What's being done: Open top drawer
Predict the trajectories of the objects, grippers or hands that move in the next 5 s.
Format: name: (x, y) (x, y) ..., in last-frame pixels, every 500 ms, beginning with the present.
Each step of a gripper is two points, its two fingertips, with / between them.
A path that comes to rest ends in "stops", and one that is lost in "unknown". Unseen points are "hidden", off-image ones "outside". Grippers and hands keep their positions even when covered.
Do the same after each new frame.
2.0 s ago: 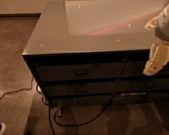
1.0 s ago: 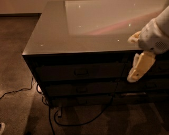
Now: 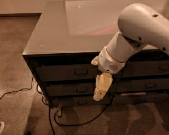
robot gripper: (96, 99)/(92, 63) (94, 101)/(91, 65) (90, 101)/(90, 70) (86, 99)/(87, 71) (83, 93)/(86, 66) (81, 88)/(85, 63) (82, 85)/(87, 60) (82, 82)/(89, 59) (82, 82)/(89, 60) (84, 83)/(90, 61) (84, 82)/(91, 62)

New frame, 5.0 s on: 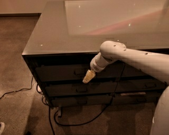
gray drawer with metal handle: (80, 72) (80, 72) (80, 73) (80, 75) (80, 78) (80, 78) (80, 78) (80, 78) (80, 78) (80, 78) (81, 81)
green chip bag: hidden hidden hidden (81, 59) (81, 61) (81, 61) (81, 61) (81, 61) (81, 61) (81, 61) (81, 65)
robot gripper: (84, 82)/(91, 62) (86, 77)/(89, 64) (87, 71)/(88, 67) (87, 73)/(88, 67) (87, 75)/(88, 68) (86, 77)/(88, 68) (85, 81)/(88, 66) (84, 85)/(89, 66) (86, 89)/(91, 68) (88, 92)/(94, 70) (92, 93)/(97, 76)

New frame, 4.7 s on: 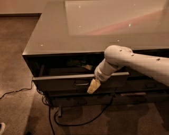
gray drawer with metal handle: (81, 78) (81, 82) (81, 87) (82, 89) stops
green chip bag: (81, 61) (81, 67) (82, 72) (82, 76) stops
robot gripper: (89, 93)/(95, 71) (93, 93)/(97, 78) (97, 93)/(99, 84) (99, 93)/(100, 89) (99, 93)/(100, 88) (96, 92)/(100, 80) (93, 91)/(99, 72) (94, 86)/(97, 76) (95, 82)/(96, 79) (97, 86)/(97, 83) (98, 90)/(99, 86)

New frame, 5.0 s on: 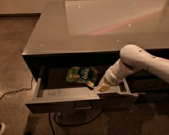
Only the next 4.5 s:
gray drawer with metal handle: (82, 89) (82, 89) (82, 90) (82, 93) (82, 95) (82, 96) (83, 98) (83, 98) (83, 100) (83, 103)
green chip bag: (82, 76) (82, 76) (82, 77) (82, 81) (83, 83) (83, 85) (83, 87) (83, 87) (83, 90) (83, 93)
robot gripper: (98, 90)/(99, 86) (96, 90)/(97, 87) (95, 93)/(96, 90) (98, 97)/(99, 94) (101, 100)/(101, 97) (102, 102)/(103, 99) (104, 104)/(105, 101) (104, 104)/(105, 101) (105, 110)/(106, 95) (107, 117)/(107, 90)

